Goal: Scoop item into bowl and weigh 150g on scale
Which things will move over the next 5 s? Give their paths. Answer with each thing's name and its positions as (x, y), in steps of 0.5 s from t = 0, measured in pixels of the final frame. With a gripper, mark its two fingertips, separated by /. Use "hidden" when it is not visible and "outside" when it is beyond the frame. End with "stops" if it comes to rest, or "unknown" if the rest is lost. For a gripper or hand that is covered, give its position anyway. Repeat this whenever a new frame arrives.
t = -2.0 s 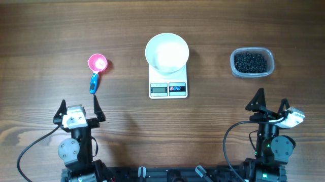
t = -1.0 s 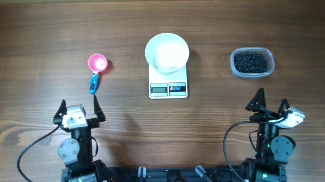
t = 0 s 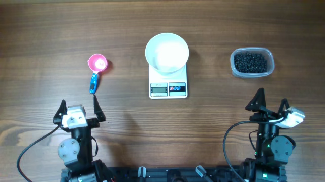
left gripper: (63, 100)/(95, 95) (63, 100)/(95, 95) (63, 100)/(95, 95) (63, 100)/(95, 95) (63, 100)/(95, 95) (64, 99)/(95, 95) (67, 98)/(98, 94) (70, 97)/(100, 94) (69, 94)/(99, 91) (71, 89)/(100, 87) (72, 85)/(100, 83)

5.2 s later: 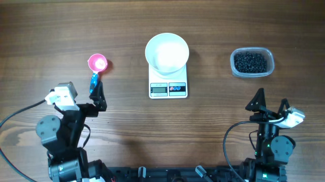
left gripper: (71, 82)/(100, 81) (78, 78)/(103, 76) (85, 74)/(107, 71) (91, 70)/(110, 66) (93, 68)/(110, 64) (92, 67)/(108, 64) (92, 67)/(107, 66) (97, 63)/(108, 71) (102, 60)/(109, 75) (108, 58)/(113, 76) (115, 58)/(119, 75)

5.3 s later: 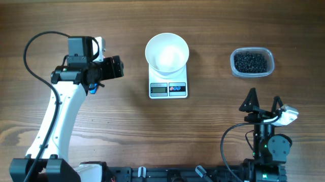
pink scoop with blue handle: (96, 70) (96, 70) (96, 70) (96, 70) (96, 70) (96, 69) (94, 63) (92, 57) (91, 74) (92, 89) (98, 95)
left gripper: (119, 57)/(123, 75) (106, 55)/(112, 71) (102, 52)/(108, 68) (98, 53)/(104, 68) (95, 53)/(101, 68) (94, 56)/(100, 69) (91, 52)/(97, 64) (88, 48)/(94, 60) (86, 69)/(90, 79) (89, 86)/(90, 93) (94, 91)/(96, 98)

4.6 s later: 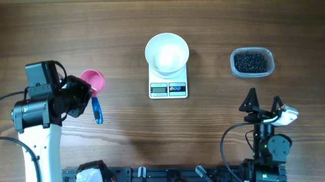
pink scoop with blue handle: (93, 90) (99, 95) (101, 95) (101, 93) (101, 93) (101, 93) (102, 96) (103, 99) (104, 97) (104, 97) (117, 91)
left gripper: (90, 87)/(92, 95) (95, 92)/(97, 99) (96, 92)/(99, 99) (96, 91)/(99, 97) (96, 91)/(99, 97) (96, 91)/(99, 97) (97, 95)/(101, 101) (98, 98)/(102, 104) (99, 96)/(103, 104) (99, 96)/(103, 104) (112, 90)/(117, 98)
right gripper: (253, 88)/(277, 96) (253, 88)/(277, 96) (253, 88)/(277, 96) (253, 88)/(277, 96) (253, 88)/(277, 96) (253, 88)/(277, 96) (254, 88)/(278, 96) (248, 90)/(266, 95) (228, 96)/(232, 92) (218, 73)/(222, 72) (167, 77)/(170, 75)

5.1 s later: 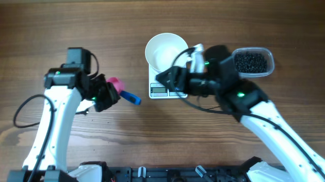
pink scoop with blue handle: (119, 89) (133, 82) (136, 77) (137, 77) (140, 76) (156, 71) (190, 67) (214, 71) (218, 69) (224, 68) (226, 69)
left gripper: (115, 88)/(119, 97) (128, 81)/(133, 90) (131, 77)/(135, 85) (132, 77)/(136, 84) (133, 76)/(138, 89) (135, 74)/(138, 92) (136, 76)/(136, 89) (147, 82)/(148, 85) (176, 87)/(177, 90) (179, 88)/(180, 90) (179, 88)/(180, 90)
right gripper: (156, 78)/(160, 76) (139, 88)/(142, 84) (139, 85)/(141, 81) (139, 84)/(141, 80) (142, 82)/(144, 78) (158, 77)/(160, 74) (193, 75)/(196, 71) (216, 79)/(220, 76) (220, 78)/(224, 75) (225, 77)/(229, 74) (226, 77)/(231, 74)

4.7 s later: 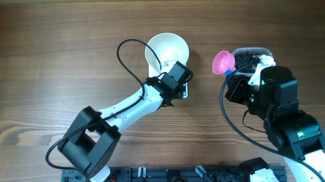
left gripper: (179, 88)/(180, 90) (179, 88)/(180, 90) (179, 88)/(180, 90) (179, 88)/(180, 90) (180, 88)/(181, 91) (182, 87)/(181, 91) (161, 88)/(160, 92) (158, 87)/(156, 92) (146, 95)/(143, 99) (149, 102)/(146, 104) (146, 104)/(143, 107)

